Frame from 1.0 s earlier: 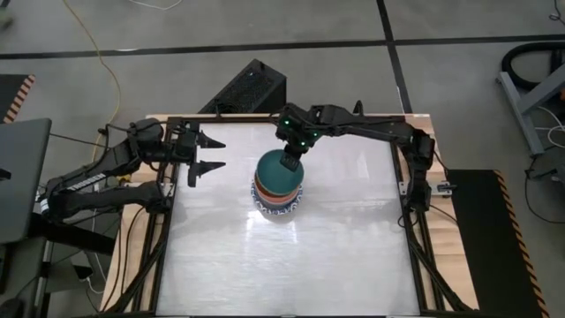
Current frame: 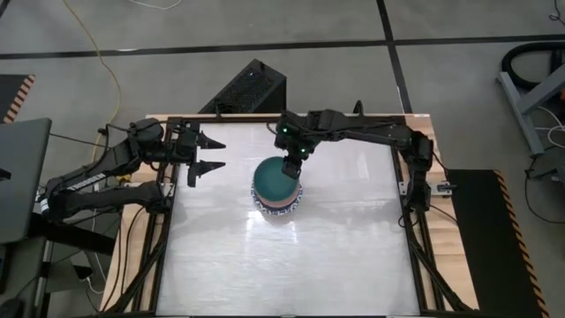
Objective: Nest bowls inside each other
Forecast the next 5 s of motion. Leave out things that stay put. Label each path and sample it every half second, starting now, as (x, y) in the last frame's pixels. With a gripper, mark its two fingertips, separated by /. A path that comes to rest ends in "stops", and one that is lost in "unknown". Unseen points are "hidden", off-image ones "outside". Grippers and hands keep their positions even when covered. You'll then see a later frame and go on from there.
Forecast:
robot's left gripper: (225, 147)/(225, 162) (224, 149)/(225, 164) (224, 149)/(224, 164) (223, 152)/(223, 167) (219, 150)/(219, 166) (235, 161)/(232, 177) (252, 172)/(249, 187) (261, 173)/(260, 188) (261, 170)/(260, 184) (218, 137)/(219, 154) (206, 148)/(206, 164)
robot's right gripper: (283, 168)/(286, 161) (283, 170)/(287, 158) (285, 164)/(290, 152) (280, 173)/(281, 161) (282, 168)/(283, 156) (298, 162)/(296, 146) (314, 166)/(313, 148) (314, 169)/(313, 151) (314, 172)/(313, 154) (356, 143)/(359, 126) (377, 168)/(374, 151)

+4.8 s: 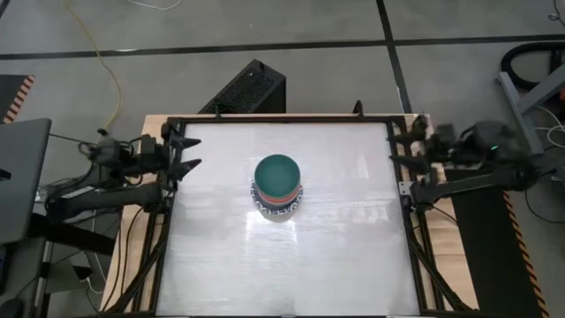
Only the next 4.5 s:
robot's left gripper: (202, 141)/(203, 158) (216, 159)/(216, 173) (221, 169)/(221, 182) (224, 182)/(223, 195) (223, 186)/(222, 200) stops
robot's right gripper: (380, 155)/(379, 137) (367, 179)/(365, 163) (357, 187)/(356, 173) (354, 189)/(354, 174) stops

